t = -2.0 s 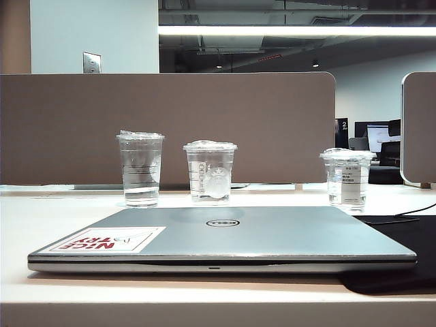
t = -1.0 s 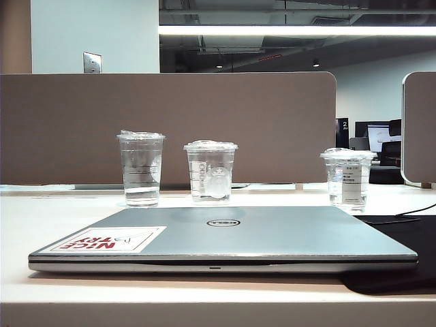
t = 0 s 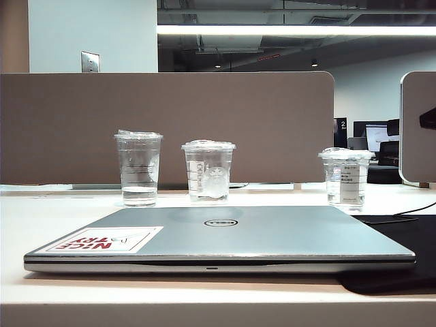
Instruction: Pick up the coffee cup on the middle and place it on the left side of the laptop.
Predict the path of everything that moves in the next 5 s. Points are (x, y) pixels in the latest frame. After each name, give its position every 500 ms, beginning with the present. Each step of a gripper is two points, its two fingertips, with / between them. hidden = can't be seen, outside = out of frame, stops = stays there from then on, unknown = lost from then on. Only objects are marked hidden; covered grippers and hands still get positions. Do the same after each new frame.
clear lidded coffee cup with round logo: (210, 172) (210, 172) (210, 172) (211, 172) (213, 172) (220, 172) (228, 172) (229, 172) (222, 156) (194, 131) (113, 117)
robot's left gripper: outside (52, 115)/(66, 111) (136, 159)/(157, 155) (178, 174)/(204, 170) (190, 171)/(214, 167) (208, 179)/(231, 173) (222, 182)/(246, 176) (225, 183)/(247, 179) (232, 172)/(251, 167) (199, 139)/(218, 132) (108, 125)/(132, 118)

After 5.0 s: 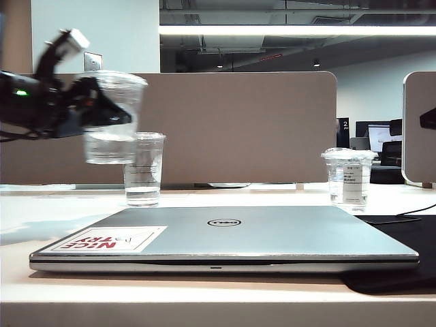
clear lidded coffee cup with round logo: (112, 117) (64, 160) (61, 178) (63, 186) (64, 186) stops
robot's left gripper: (107, 125)/(131, 118) (56, 167)/(91, 162) (50, 188)/(85, 182) (52, 191)/(92, 186) (55, 187)/(95, 181) (40, 189)/(80, 187) outside/(39, 150) outside outside outside outside
robot's right gripper: outside (420, 120)/(420, 120) (397, 113)/(397, 113) (397, 113)/(397, 113) (397, 113)/(397, 113) (398, 114)/(398, 114) (398, 113)/(398, 113) outside outside stops

